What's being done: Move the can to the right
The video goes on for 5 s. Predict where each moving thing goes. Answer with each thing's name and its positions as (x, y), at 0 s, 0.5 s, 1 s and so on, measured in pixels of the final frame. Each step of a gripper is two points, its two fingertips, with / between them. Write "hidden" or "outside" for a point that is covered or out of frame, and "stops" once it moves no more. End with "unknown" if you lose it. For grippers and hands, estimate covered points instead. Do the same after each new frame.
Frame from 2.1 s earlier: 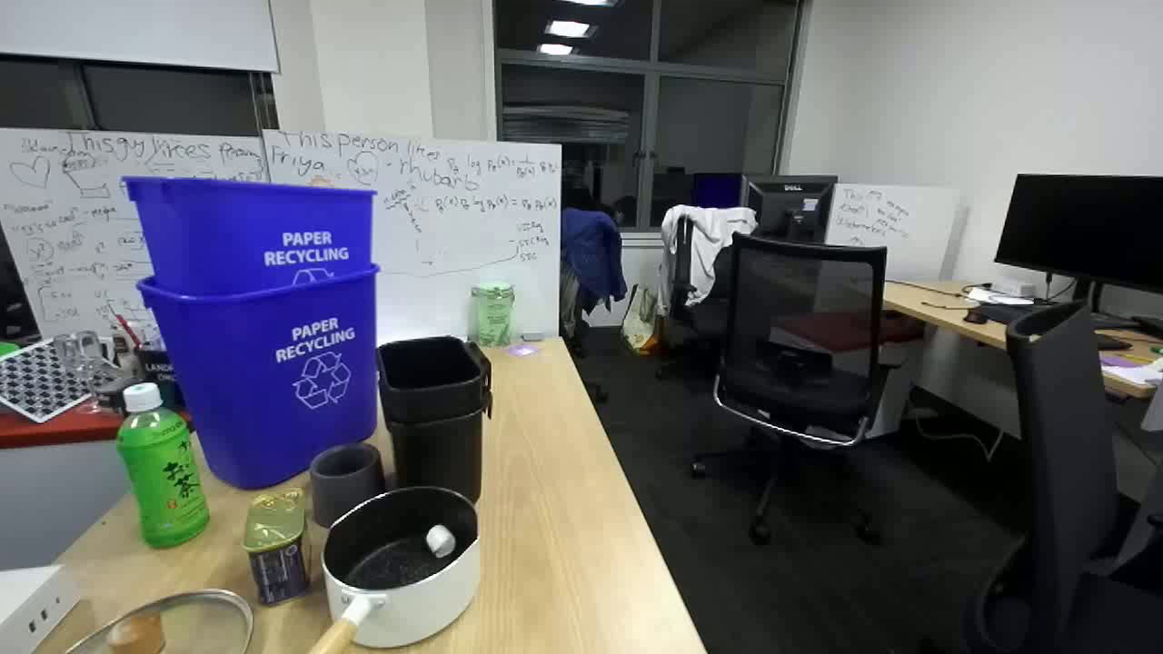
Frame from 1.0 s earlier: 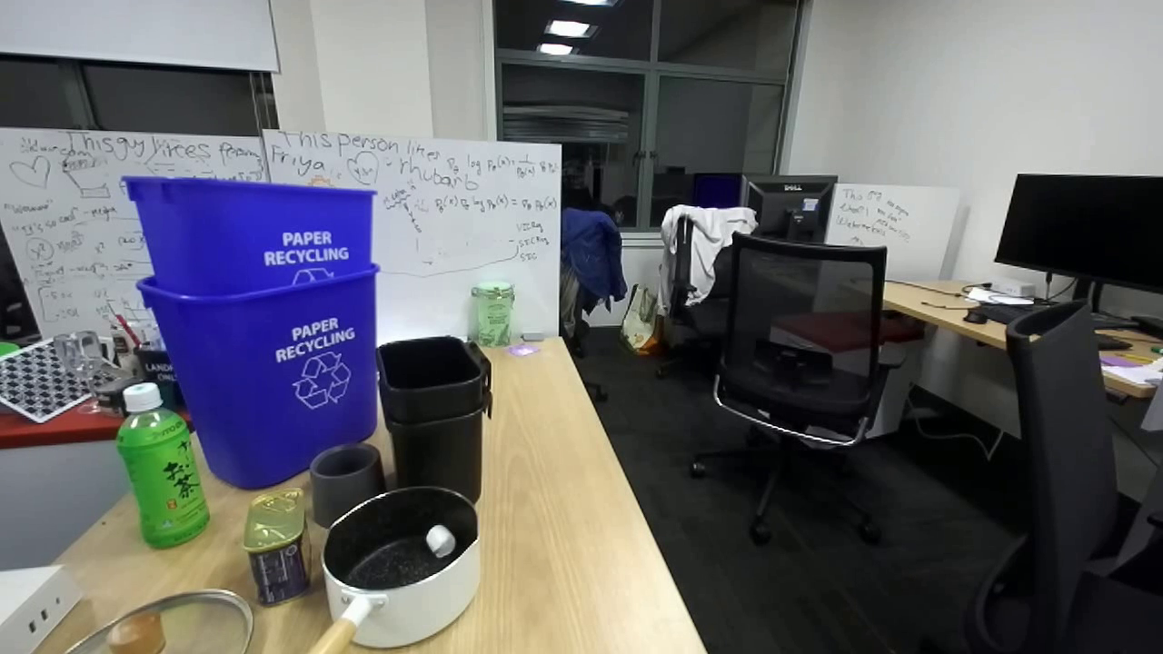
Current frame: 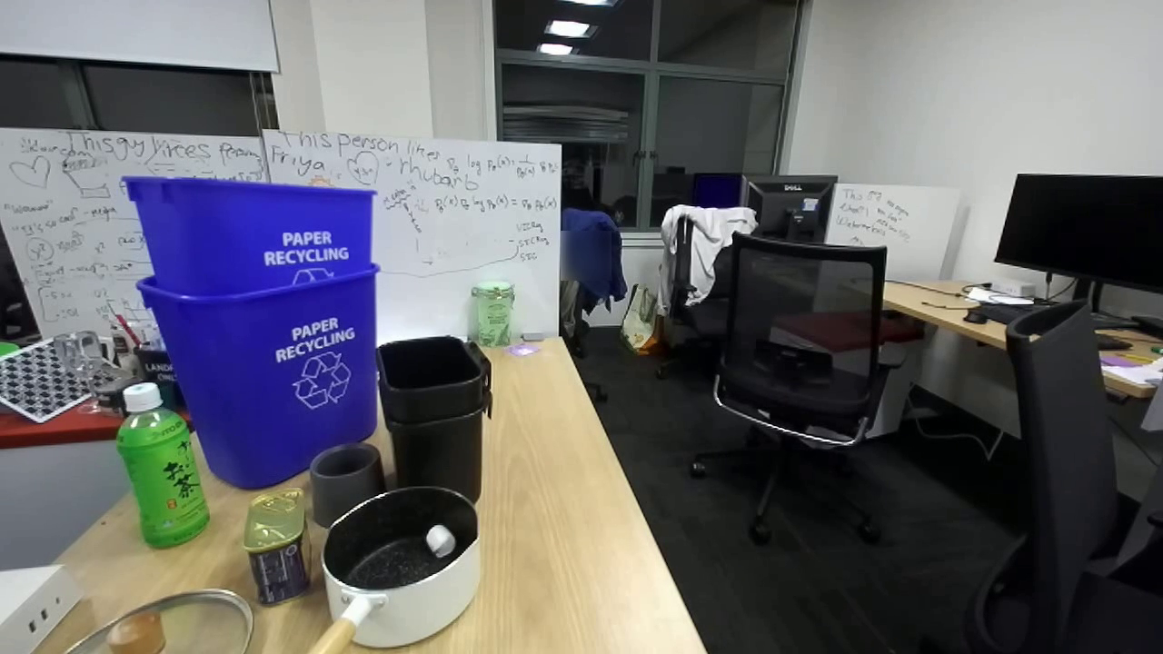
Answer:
gripper: outside outside (57, 412)/outside (112, 426)/outside (110, 424)/outside (105, 405)/outside (116, 445)/(14, 529) (132, 436)/(35, 522) (132, 436)/(35, 522) (152, 420)/(61, 502) (263, 422)/(188, 497)

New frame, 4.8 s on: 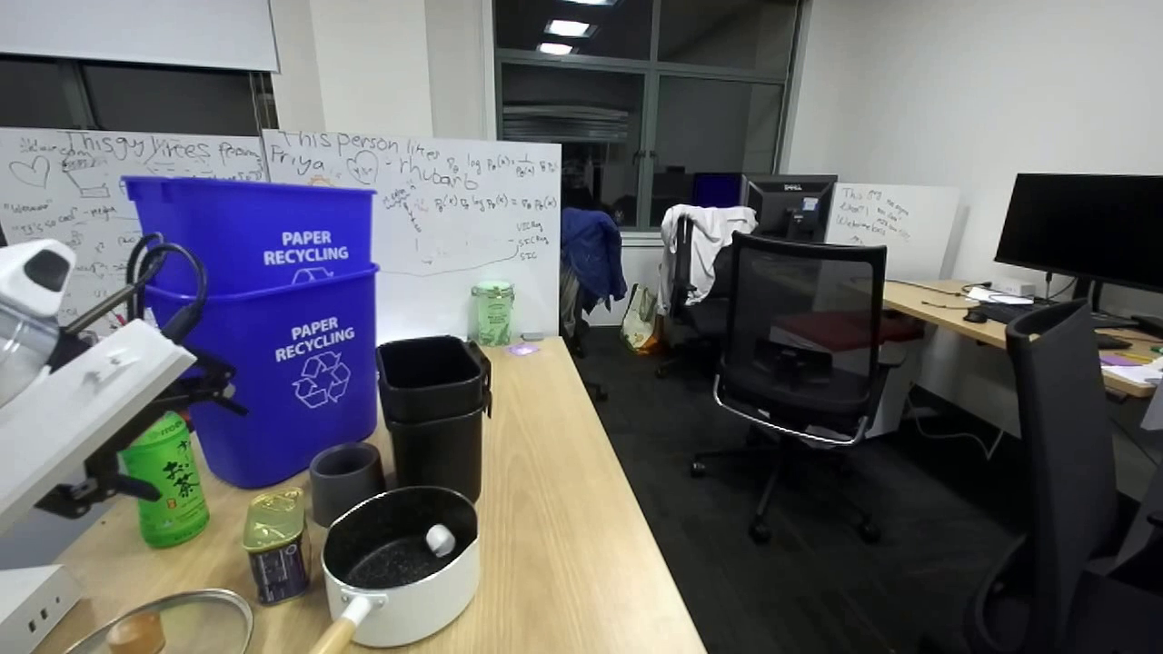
gripper: (234, 410)/(156, 488) (266, 424)/(195, 494) (256, 437)/(186, 503) (252, 464)/(180, 530) (261, 461)/(192, 525) (261, 461)/(192, 525) (263, 461)/(194, 525) (276, 496)/(205, 562) (308, 486)/(246, 545) (315, 515)/(252, 573) (322, 512)/(261, 566)

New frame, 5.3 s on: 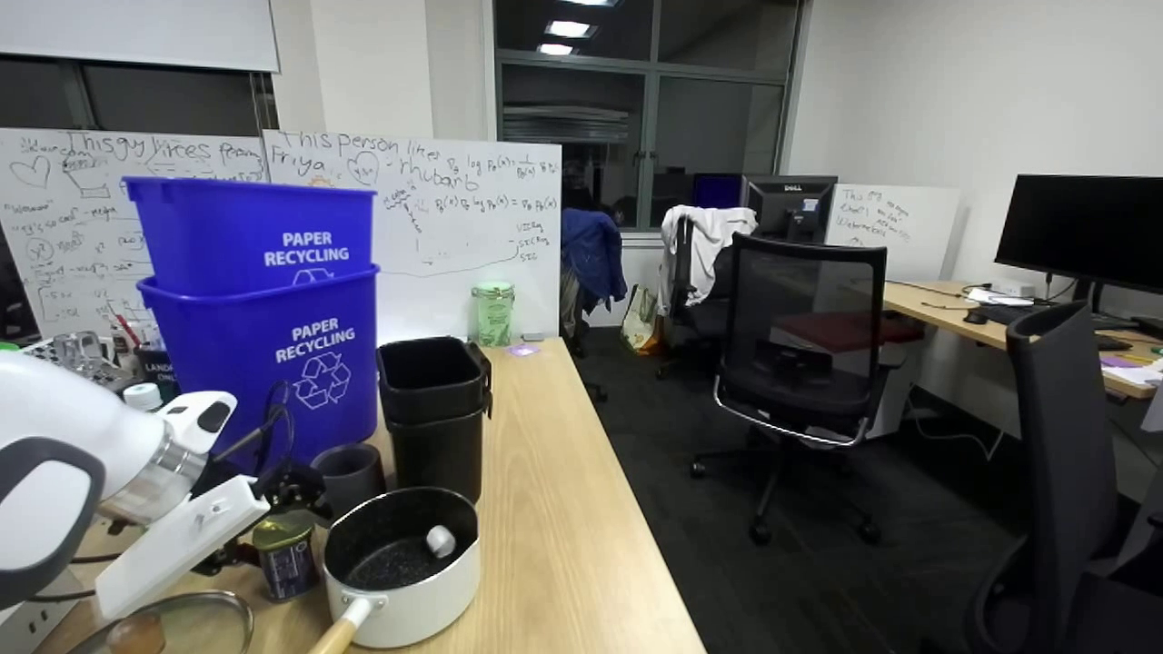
blue rectangular can with gold top: (287, 550) (283, 551) (273, 556) (240, 573) (240, 576) (239, 576) (232, 569) (235, 564) (235, 570) stops
glass pot lid with wooden knob: (147, 645) (147, 645) (147, 645) (124, 650) (120, 651) stops
gripper: (323, 514)/(267, 559) (319, 515)/(266, 553) (305, 521)/(254, 552) (283, 552)/(227, 573) (280, 566)/(226, 575) (280, 566)/(228, 572) (271, 546)/(218, 557) (284, 511)/(232, 526) (282, 523)/(229, 540) (285, 533)/(232, 551) (276, 560)/(214, 579)

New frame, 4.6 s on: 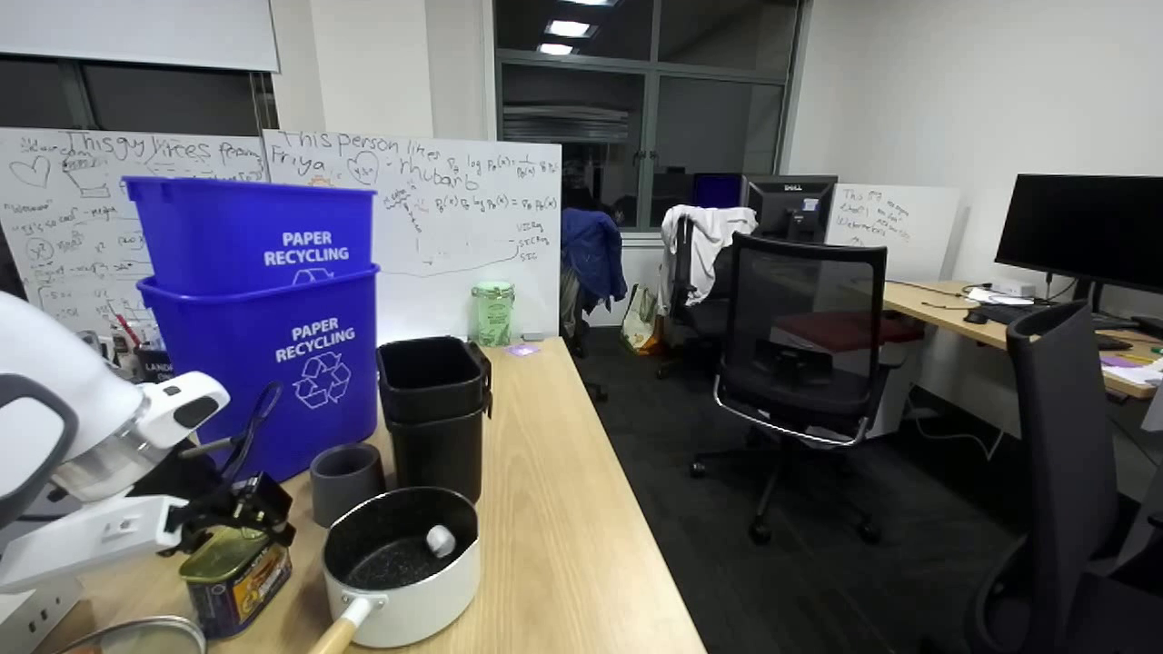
blue rectangular can with gold top: (236, 578) (233, 574) (231, 571) (232, 561) (241, 540) (308, 472) (395, 388) (448, 404) (489, 456) (465, 550) (471, 556)
gripper: (286, 538)/(227, 557) (274, 561)/(218, 577) (264, 551)/(216, 564) (259, 554)/(211, 565) (270, 535)/(223, 549) (299, 457)/(253, 472) (410, 354)/(367, 376) (530, 328)/(492, 367) (541, 393)/(508, 443) (494, 522)/(467, 563) (497, 518)/(470, 560)

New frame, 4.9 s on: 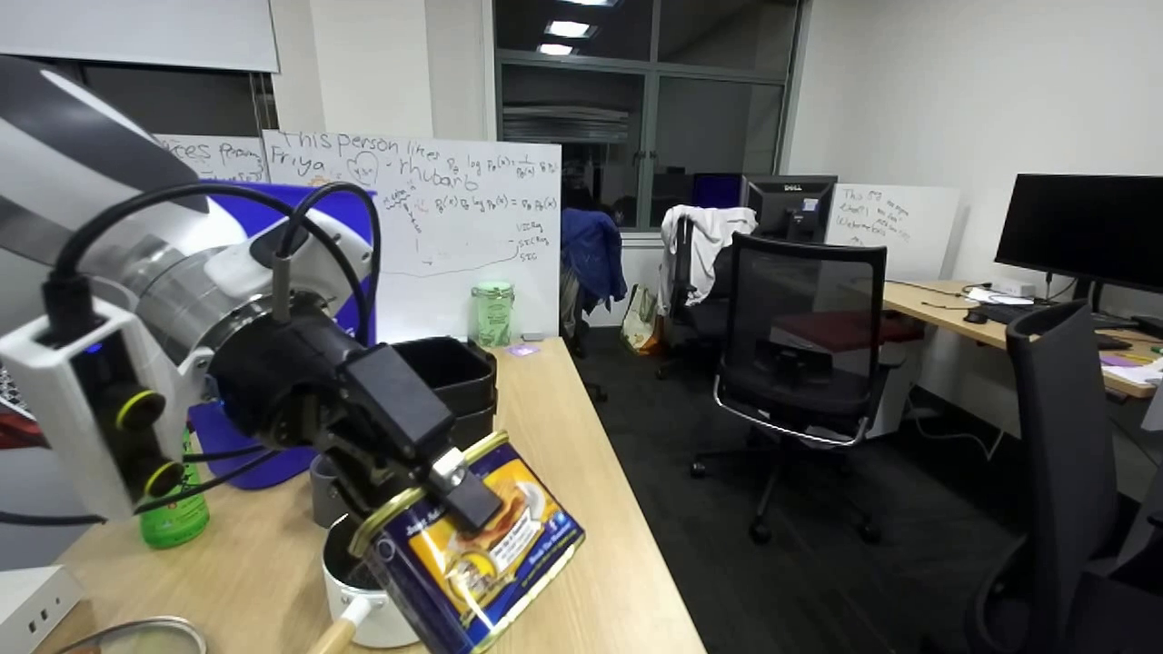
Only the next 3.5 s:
blue rectangular can with gold top: (469, 547) (484, 617) hidden hidden hidden hidden hidden (487, 652)
gripper: (497, 518)/(470, 560) (504, 611)/(478, 634) outside outside outside outside outside/(508, 629) outside/(506, 587)

